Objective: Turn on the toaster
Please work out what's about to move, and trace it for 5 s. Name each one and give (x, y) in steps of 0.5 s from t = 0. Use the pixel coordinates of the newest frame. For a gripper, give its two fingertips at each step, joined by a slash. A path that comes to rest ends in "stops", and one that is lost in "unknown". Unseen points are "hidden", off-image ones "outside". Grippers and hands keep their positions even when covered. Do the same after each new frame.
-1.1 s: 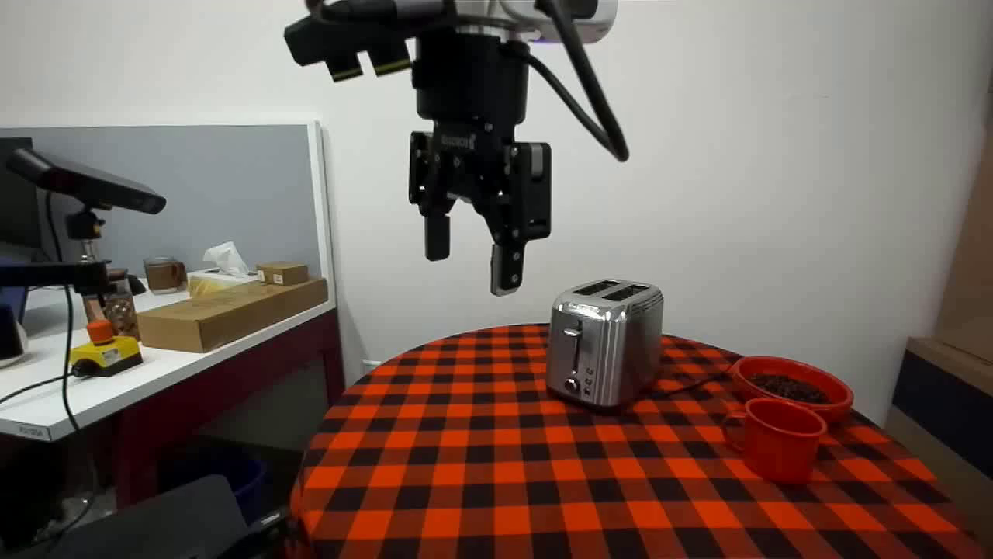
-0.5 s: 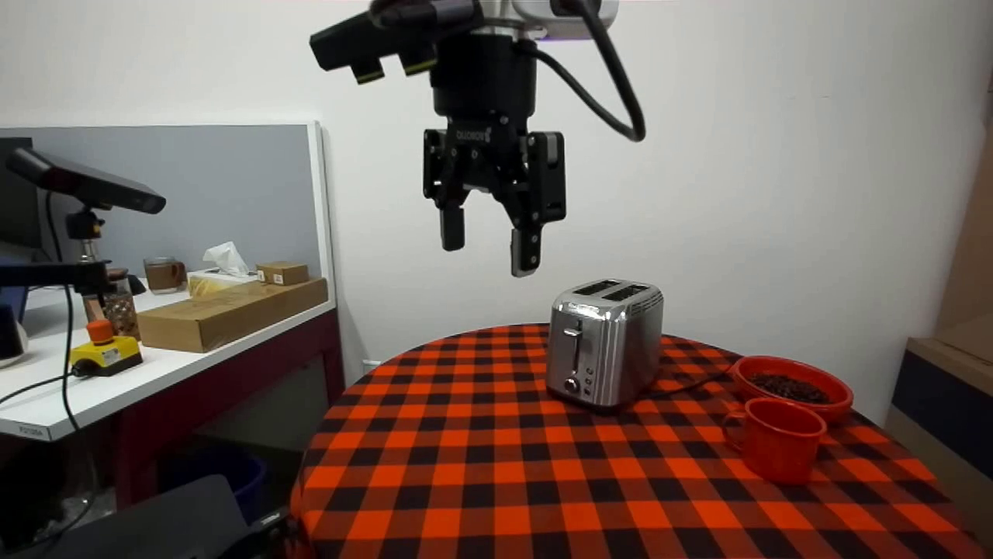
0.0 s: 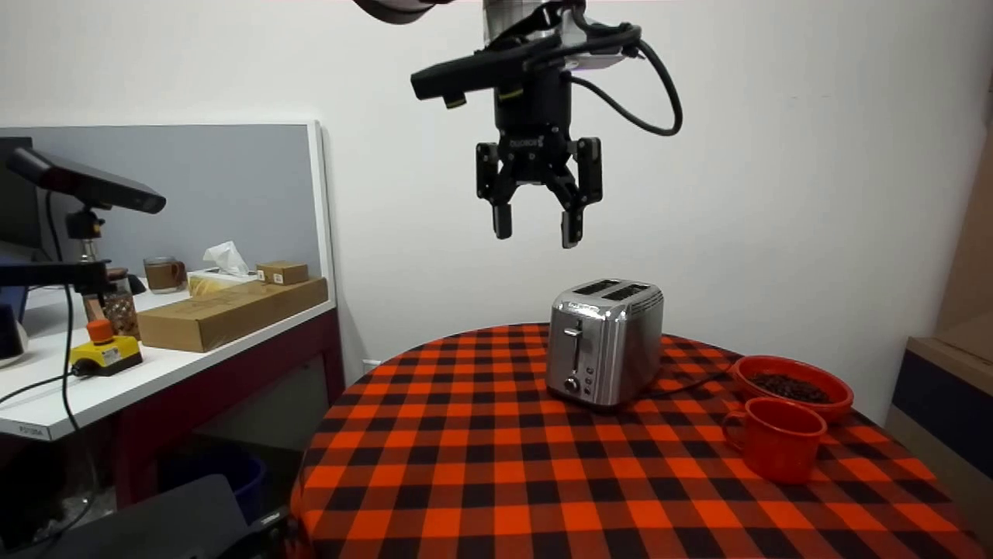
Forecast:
silver toaster lever: (571, 332) (571, 332) (571, 332) (571, 332) (574, 331) (576, 331) (574, 349) (573, 366) stops
gripper: (570, 248)/(509, 241) (588, 266)/(564, 265) (589, 281)/(589, 281) (587, 302)/(587, 302) (593, 321)/(593, 321) (588, 324)/(587, 324) (576, 344)/(575, 344) (575, 363)/(574, 363) (584, 364)/(573, 363) (610, 338)/(569, 330) (567, 314)/(507, 297)

